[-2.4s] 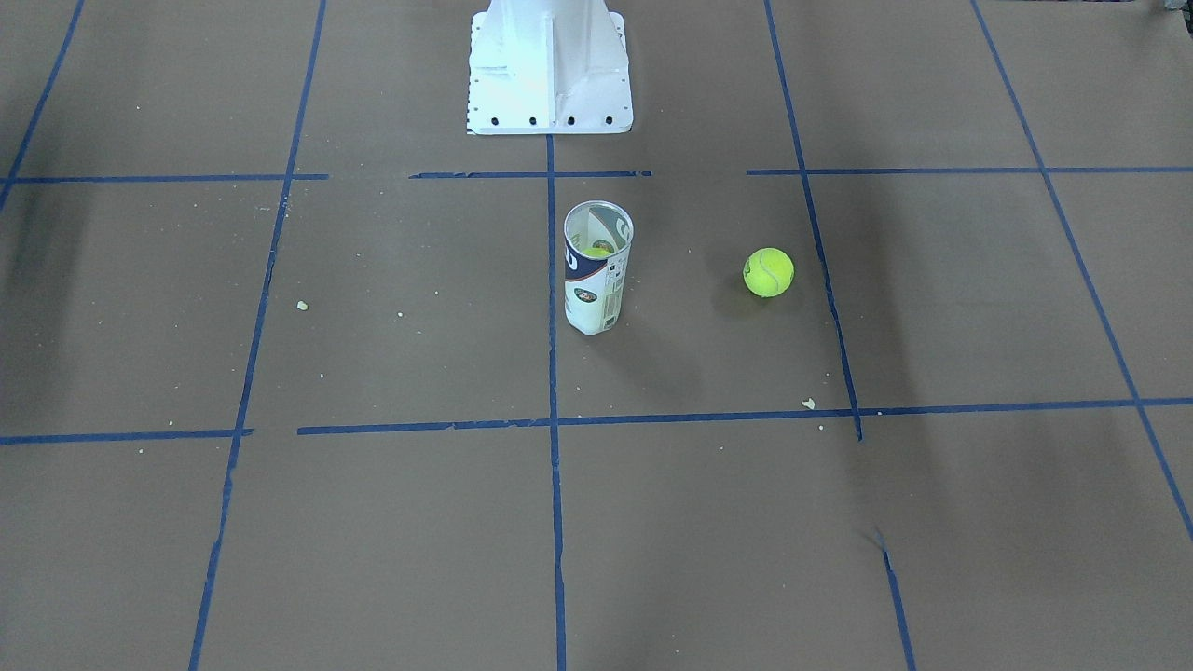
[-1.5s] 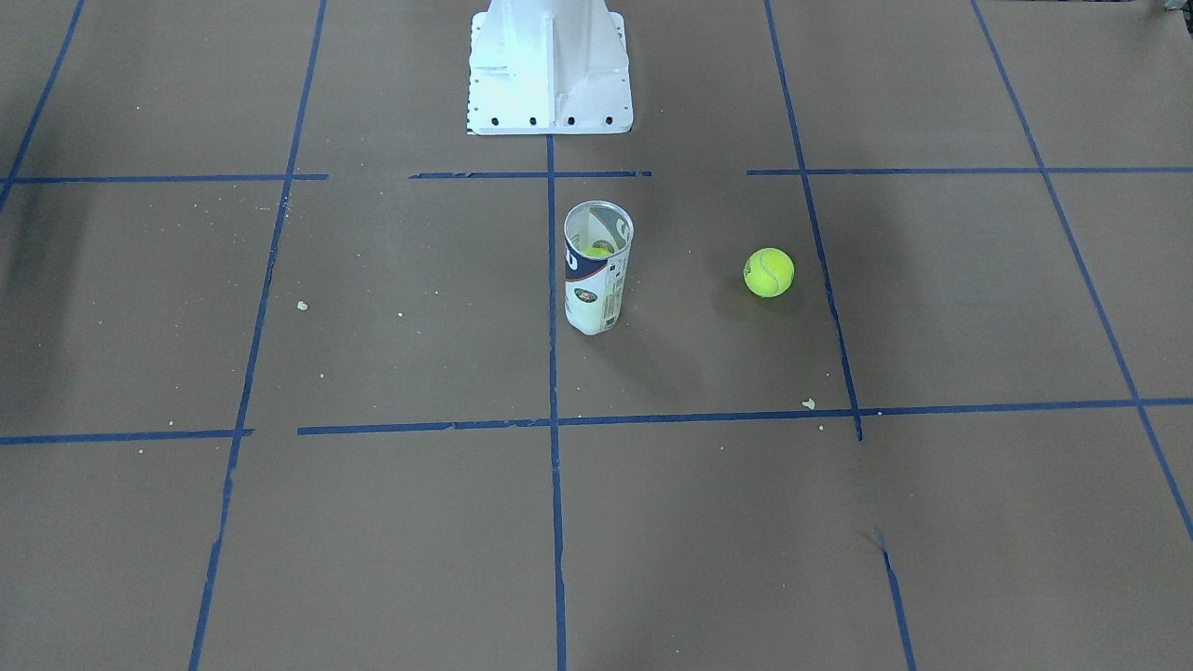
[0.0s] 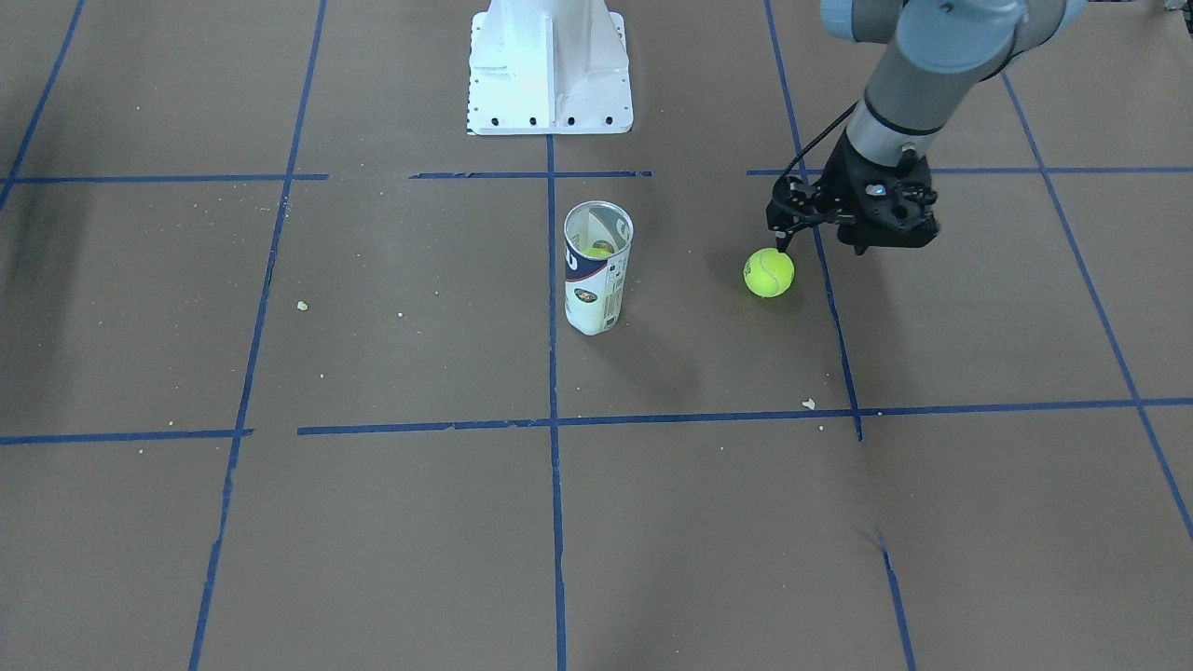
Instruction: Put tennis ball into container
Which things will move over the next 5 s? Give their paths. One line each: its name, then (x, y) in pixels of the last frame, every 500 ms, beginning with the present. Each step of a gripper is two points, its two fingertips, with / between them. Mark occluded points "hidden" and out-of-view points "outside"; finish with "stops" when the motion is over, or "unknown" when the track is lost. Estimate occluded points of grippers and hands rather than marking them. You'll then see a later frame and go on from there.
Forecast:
yellow tennis ball: (768, 272) (768, 272) (768, 272) (768, 272) (768, 272) (766, 273) (766, 270) (785, 229) (803, 188) (752, 177) (670, 180)
robot's left gripper: (847, 254)/(776, 252) (812, 268)/(746, 269) (826, 283)/(763, 285) (816, 285)/(756, 289) (797, 275)/(738, 279) (799, 275)/(741, 279) (789, 277)/(742, 280) (800, 258)/(757, 260) (845, 199)/(792, 203) (769, 168)/(714, 174) (678, 173)/(623, 181)

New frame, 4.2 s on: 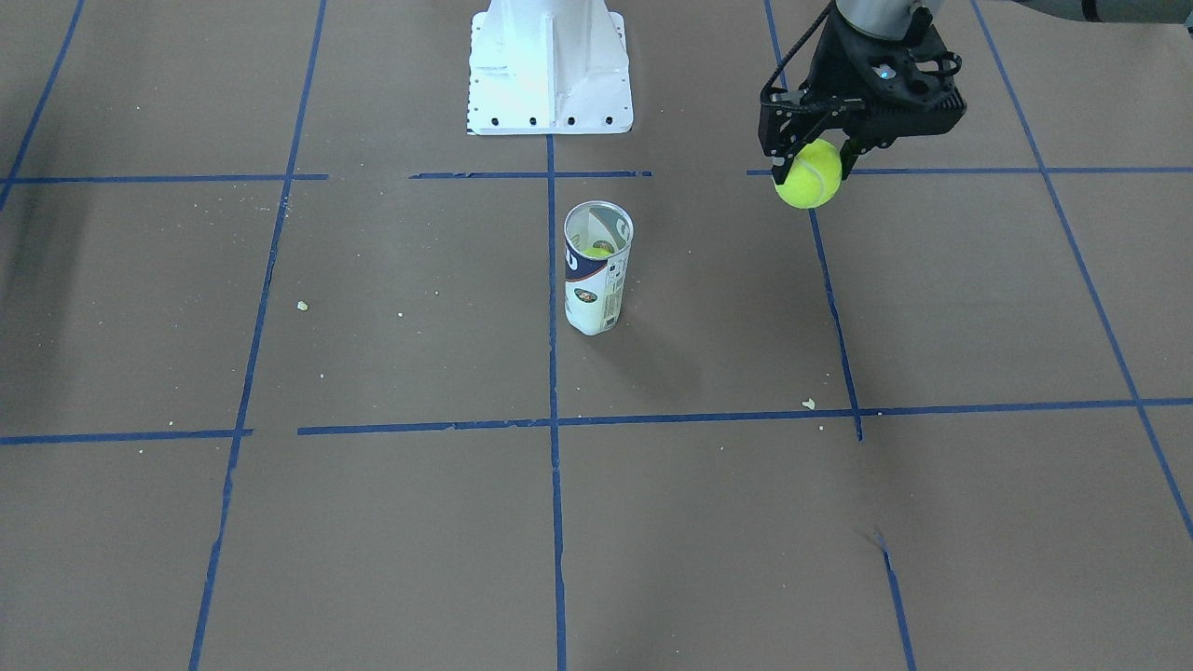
yellow tennis ball: (809, 175) (727, 178) (645, 180) (623, 199) (611, 220) (599, 240) stops
robot's left gripper: (835, 180)/(780, 184) (731, 169)/(676, 176) (665, 179)/(611, 187) (631, 212)/(577, 220) (627, 214)/(572, 222) (640, 203)/(560, 213) (694, 210)/(612, 208) (881, 307)/(795, 293) (1170, 355)/(1078, 339) outside outside

